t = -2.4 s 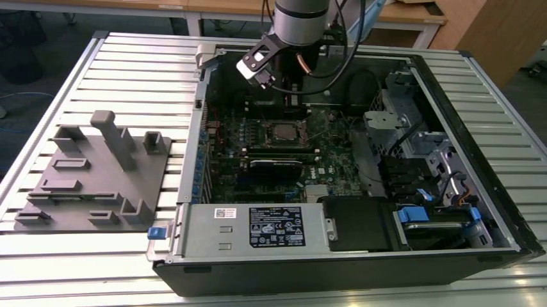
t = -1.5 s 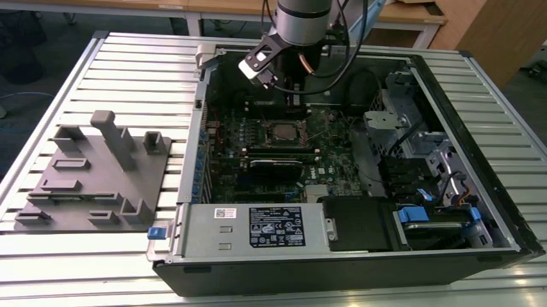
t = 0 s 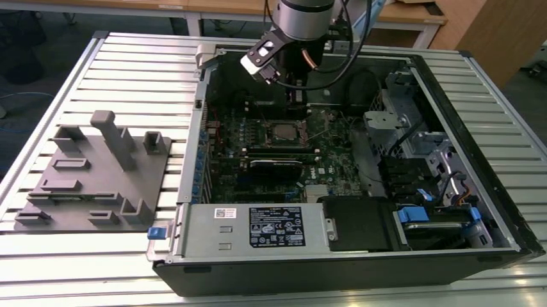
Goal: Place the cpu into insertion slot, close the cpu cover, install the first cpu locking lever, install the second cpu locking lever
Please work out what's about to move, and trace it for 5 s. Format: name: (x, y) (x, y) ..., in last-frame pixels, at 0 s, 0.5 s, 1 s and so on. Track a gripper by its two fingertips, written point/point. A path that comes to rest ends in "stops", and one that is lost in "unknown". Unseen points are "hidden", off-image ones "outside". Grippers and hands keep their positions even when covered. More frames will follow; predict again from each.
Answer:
gripper: (291, 120)/(291, 120) (291, 119)/(291, 119) (293, 119)/(293, 119) (297, 119)/(297, 119) (302, 119)/(302, 119) (307, 118)/(307, 118) (312, 118)/(312, 118) (318, 118)/(318, 118) (324, 118)/(324, 118) (330, 118)/(330, 118) (333, 118)/(333, 118)

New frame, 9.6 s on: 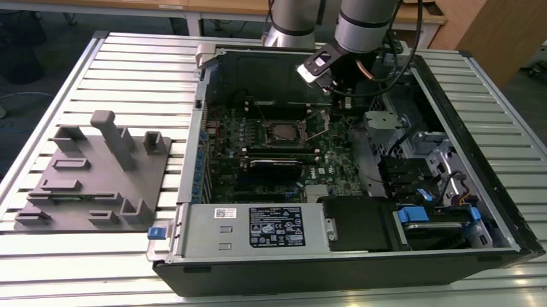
metal CPU socket cover: (317, 126) (315, 125) (314, 124) (312, 123) (310, 123) (308, 122) (303, 121) (299, 122) (293, 126) (285, 132) (285, 132)
gripper: (332, 124)/(332, 124) (331, 125)/(331, 124) (328, 125)/(328, 124) (325, 125)/(325, 124) (322, 125)/(322, 125) (318, 125)/(318, 125) (314, 125)/(314, 125) (308, 125)/(308, 125) (304, 125)/(304, 125) stops

